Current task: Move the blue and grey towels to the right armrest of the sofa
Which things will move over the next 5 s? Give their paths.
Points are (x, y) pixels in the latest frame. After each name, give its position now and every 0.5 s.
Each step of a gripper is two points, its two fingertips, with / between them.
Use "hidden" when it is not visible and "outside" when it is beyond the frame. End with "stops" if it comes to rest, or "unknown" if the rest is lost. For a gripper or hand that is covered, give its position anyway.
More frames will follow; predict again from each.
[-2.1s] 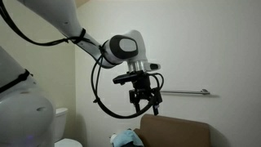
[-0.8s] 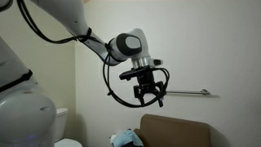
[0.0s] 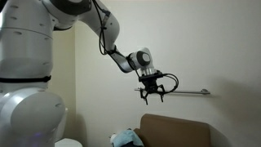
gripper: (162, 102)/(148, 105) (158, 107)/(145, 109) (147, 122)/(136, 126) (144, 120)/(135, 125) (136, 123)/(130, 128) (134, 128)/(130, 132) (137, 129)/(133, 134) (134, 132)/(131, 136) (133, 134)/(132, 137) (133, 135)/(133, 136) (133, 133)/(133, 133)

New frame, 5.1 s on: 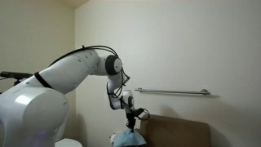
light blue towel: (129, 139) (129, 136) (135, 129) (143, 127) (157, 132) (171, 137) (189, 141) (215, 143) (231, 144) hidden hidden
gripper: (133, 132)/(133, 132) (133, 126)/(133, 126) (137, 118)/(137, 118) (144, 114)/(144, 114) (158, 118)/(158, 118) (173, 124)/(173, 124) (188, 133)/(188, 133) (221, 139)/(220, 139) outside outside outside

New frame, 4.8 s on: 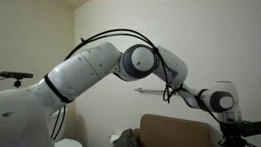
gripper: outside outside outside outside outside outside outside outside outside (145, 139)/(147, 141) (139, 133)/(145, 137)

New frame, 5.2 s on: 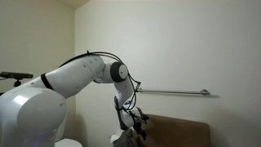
grey towel: (126, 141) (126, 141) (124, 142) (123, 143) (124, 142) (125, 141) (126, 138) (127, 133) (130, 129) (132, 125) (133, 121)
gripper: (139, 134)/(145, 139) (138, 135)/(144, 142) (133, 137)/(139, 144) (123, 141)/(131, 145) (126, 145)/outside (130, 144)/(132, 144) (128, 130)/(129, 131) (130, 121)/(130, 121) (133, 118)/(134, 118) (137, 114)/(137, 114) (136, 109)/(136, 110)

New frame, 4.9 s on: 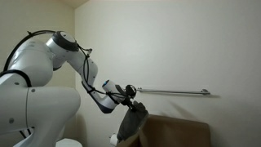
grey towel: (133, 121) (132, 122) (137, 117) (149, 114) (178, 117) (198, 119) (206, 121) (206, 127) (200, 134) hidden hidden
gripper: (136, 110)/(136, 110) (135, 111)/(135, 111) (140, 106)/(140, 106) (151, 101)/(151, 101) (178, 100)/(178, 100) (207, 102)/(207, 102) (205, 103)/(205, 104) (210, 110)/(210, 110) (204, 120)/(203, 120) (212, 135)/(211, 136) outside

